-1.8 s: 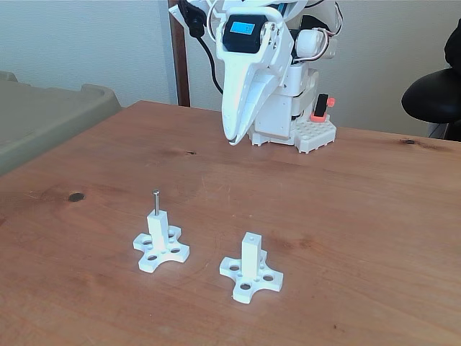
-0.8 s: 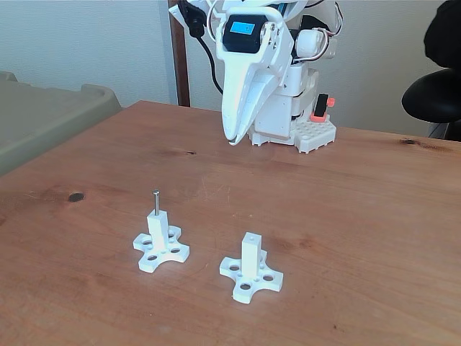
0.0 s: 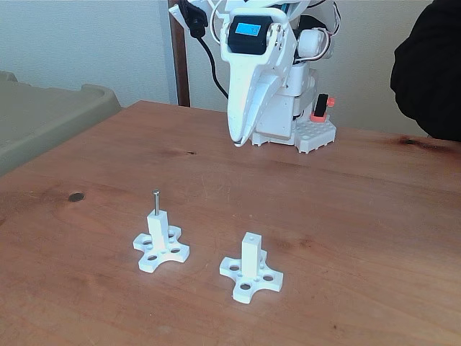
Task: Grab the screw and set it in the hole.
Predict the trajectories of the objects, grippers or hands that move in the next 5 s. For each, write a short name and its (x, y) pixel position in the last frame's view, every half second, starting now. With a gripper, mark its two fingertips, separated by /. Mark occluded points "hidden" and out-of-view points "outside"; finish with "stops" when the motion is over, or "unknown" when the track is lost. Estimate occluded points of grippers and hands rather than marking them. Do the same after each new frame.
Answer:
gripper: (239, 146)/(239, 146) (238, 146)/(238, 146) (233, 147)/(233, 147) (212, 115)/(212, 115) (192, 108)/(192, 108) (172, 121)/(171, 121) (161, 145)/(145, 148) (166, 163)/(148, 168) (164, 174)/(146, 180) (166, 179)/(147, 186) (169, 191)/(151, 199)

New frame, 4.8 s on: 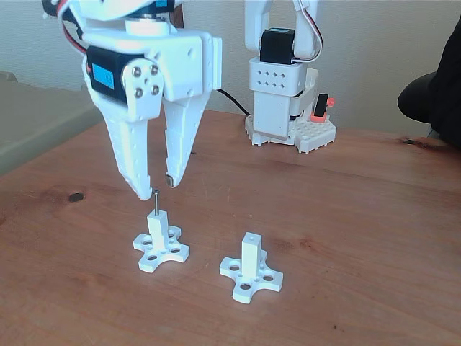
gripper: (169, 190)/(151, 198) (167, 193)/(148, 200) (163, 196)/(144, 204) (164, 196)/(145, 204) (164, 199)/(145, 207) (164, 202)/(149, 208) (164, 207)/(150, 213) (163, 207)/(152, 212) (163, 206)/(155, 210) (159, 210)/(153, 213) (157, 211)/(155, 212)

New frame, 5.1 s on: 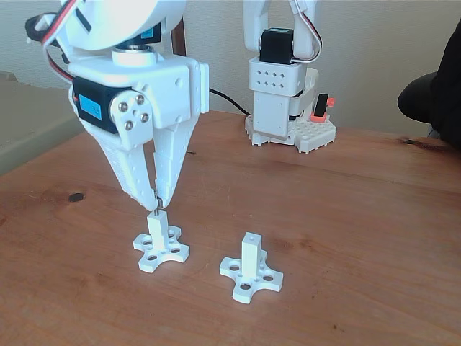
silver screw: (156, 203) (169, 201) (197, 206) (230, 212) (246, 217) (248, 219) (250, 221) stops
gripper: (157, 210)/(155, 211) (165, 205)/(164, 206) (198, 205)/(196, 206) (235, 213)/(233, 214) (253, 219)/(252, 220) (253, 221)/(252, 222) (257, 224)/(255, 225) stops

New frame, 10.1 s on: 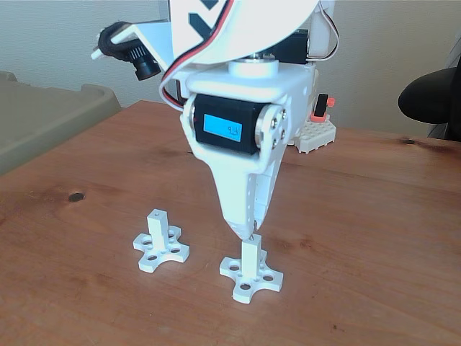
gripper: (254, 234)/(250, 238) (254, 230)/(252, 234) (257, 230)/(254, 235) (258, 229)/(248, 241) (264, 224)/(245, 249) (267, 203)/(238, 241) (244, 149)/(209, 170) (243, 134)/(243, 134) (249, 148)/(249, 148) (246, 156)/(246, 156) (244, 149)/(244, 149)

